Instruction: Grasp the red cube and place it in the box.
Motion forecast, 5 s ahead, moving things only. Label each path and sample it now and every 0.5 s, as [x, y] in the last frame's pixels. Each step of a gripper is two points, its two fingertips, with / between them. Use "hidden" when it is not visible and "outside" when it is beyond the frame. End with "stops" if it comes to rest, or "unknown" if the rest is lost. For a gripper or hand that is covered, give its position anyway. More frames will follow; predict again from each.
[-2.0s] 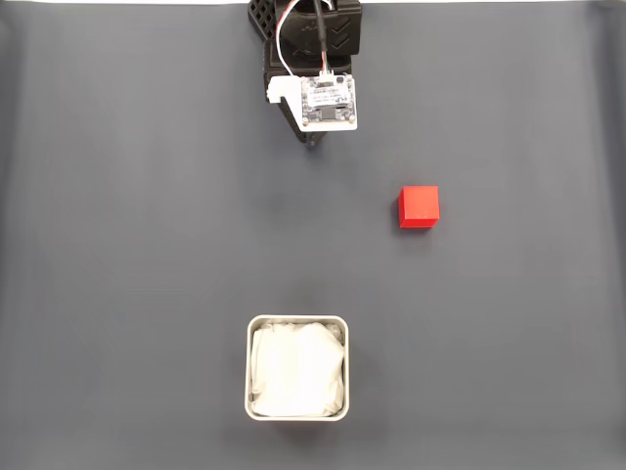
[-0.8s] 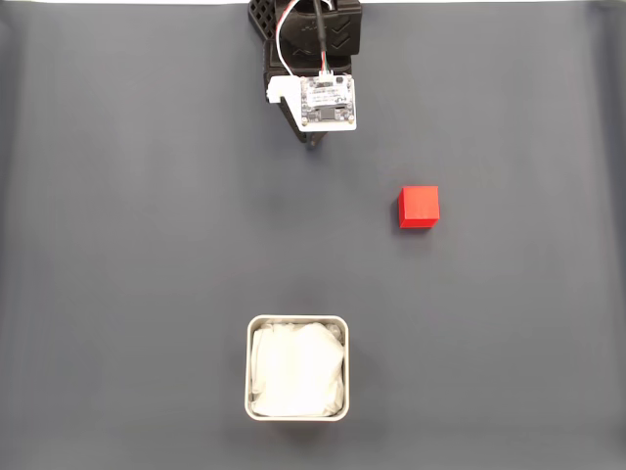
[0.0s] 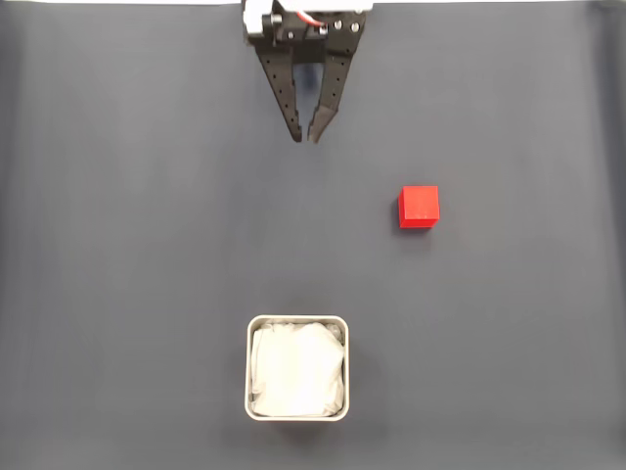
black robot gripper: [298, 141]/[313, 142] [308, 140]/[322, 142] [344, 145]/[358, 145] [382, 148]/[405, 143] [396, 157]/[440, 144] [397, 170]/[446, 153] [395, 183]/[448, 164] [397, 191]/[451, 170] [395, 195]/[448, 174] [398, 207]/[451, 187] [400, 214]/[452, 193]

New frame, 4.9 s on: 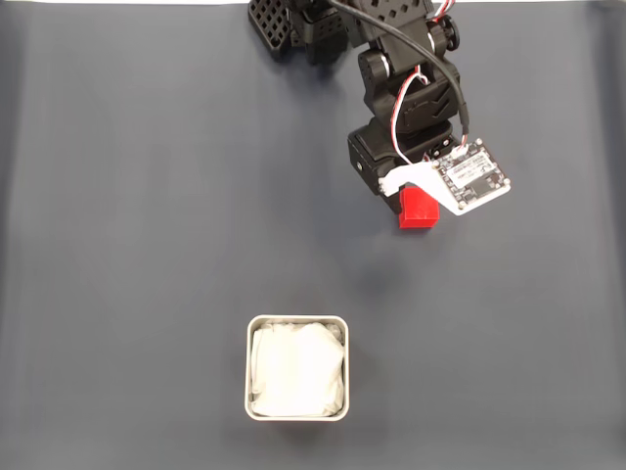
red cube: [419, 207] [419, 207] [421, 207] [427, 207] [435, 205] [439, 204] [439, 204] [440, 205] [442, 211] [444, 217] [446, 230]
black robot gripper: [400, 213]/[452, 193] [401, 217]/[452, 196] [403, 219]/[455, 197] [410, 219]/[461, 194] [419, 217]/[469, 189] [424, 217]/[470, 189] [420, 213]/[456, 191] [419, 212]/[452, 192] [419, 218]/[455, 197] [419, 224]/[458, 202] [419, 237]/[464, 215]

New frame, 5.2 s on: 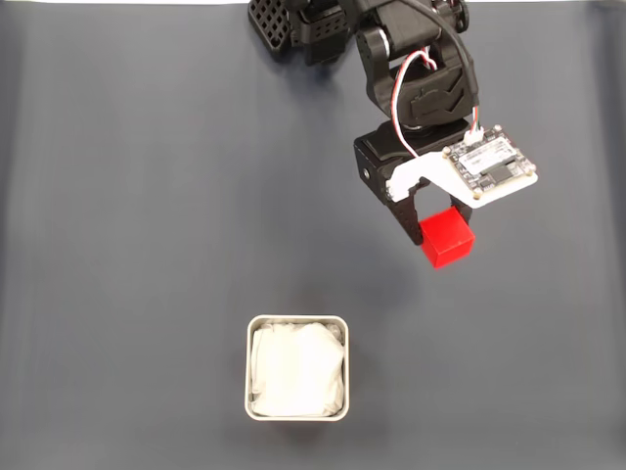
red cube: [446, 237] [433, 268] [402, 297] [366, 323] [331, 345] [310, 356] [304, 360] [300, 363] [296, 366] [302, 378] [289, 378]
black robot gripper: [419, 244]/[467, 221] [404, 272]/[458, 257] [372, 298]/[430, 293] [338, 321]/[396, 323] [304, 342]/[361, 348] [285, 353]/[340, 361] [279, 356]/[333, 365] [275, 359]/[330, 368] [271, 361]/[326, 370] [272, 361]/[372, 357] [273, 363]/[394, 352]

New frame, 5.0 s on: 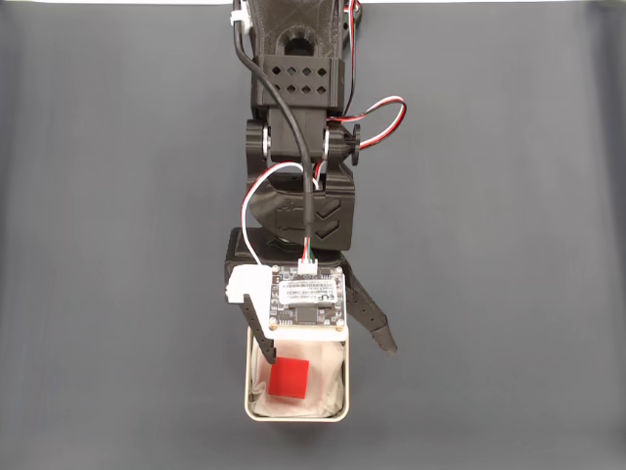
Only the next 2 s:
black robot gripper: [273, 363]/[394, 352] [273, 361]/[394, 351] [273, 360]/[375, 356] [298, 295]/[320, 296] [308, 204]/[321, 205]

